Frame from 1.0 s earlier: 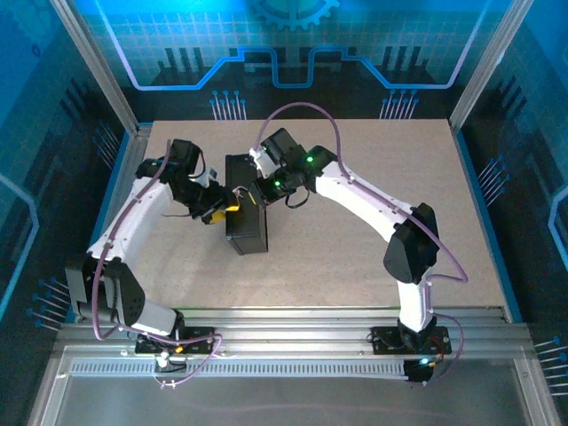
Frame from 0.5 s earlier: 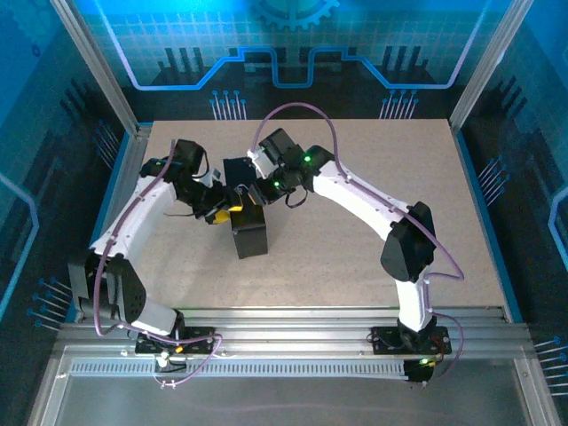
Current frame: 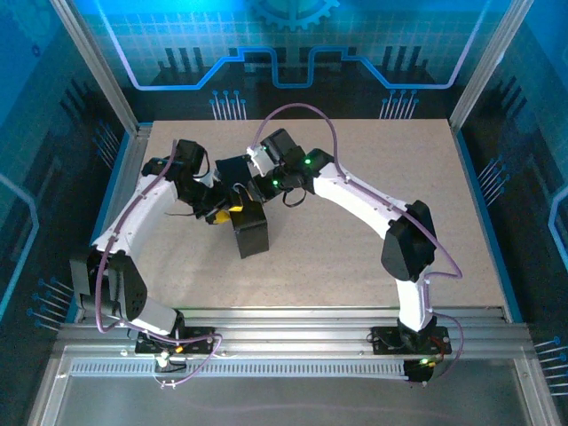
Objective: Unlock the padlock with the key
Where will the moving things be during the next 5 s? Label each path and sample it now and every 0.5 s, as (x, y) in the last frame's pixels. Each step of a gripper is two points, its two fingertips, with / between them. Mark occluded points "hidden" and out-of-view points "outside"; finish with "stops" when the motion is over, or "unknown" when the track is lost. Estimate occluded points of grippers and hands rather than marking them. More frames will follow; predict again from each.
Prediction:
black lock box with Starry Night lid: (243, 206) (240, 204) (237, 203) (236, 202) (236, 202) (236, 202) (236, 202) (236, 202) (236, 202) (240, 200) (258, 191)
silver keys on a ring: (240, 190) (236, 187) (233, 184) (236, 176) (269, 170) (327, 194) (340, 204) (350, 213) hidden hidden (350, 213)
robot's left gripper: (230, 217)/(241, 210) (229, 217)/(240, 209) (232, 218)/(242, 210) (230, 215)/(240, 206) (220, 205)/(229, 192) (206, 198)/(217, 186) (201, 200)/(213, 188) (189, 206)/(202, 192) (188, 209)/(200, 195) (188, 208)/(200, 195) (200, 200)/(214, 187)
robot's right gripper: (251, 193)/(255, 191) (250, 192)/(251, 192) (243, 190)/(243, 190) (238, 183)/(238, 183) (273, 164)/(273, 164) (339, 201)/(342, 202) (325, 186)/(347, 186) (236, 201)/(261, 182) (232, 212)/(256, 191) (237, 206)/(258, 191) (276, 188)/(293, 188)

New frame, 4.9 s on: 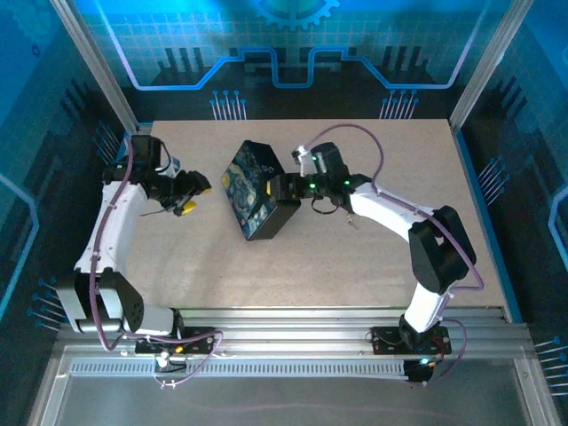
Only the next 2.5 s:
black lock box with Starry Night lid: (260, 191) (251, 193) (243, 198) (233, 199) stops
robot's left gripper: (196, 204)/(209, 191) (205, 194)/(218, 180) (203, 190)/(216, 177) (203, 193)/(219, 179) (186, 200)/(215, 194) (187, 197)/(216, 197)
robot's right gripper: (270, 188)/(289, 187) (270, 197)/(284, 203) (267, 207)/(282, 213) (257, 208)/(273, 211) (346, 176)/(375, 170) (363, 205)/(392, 200)

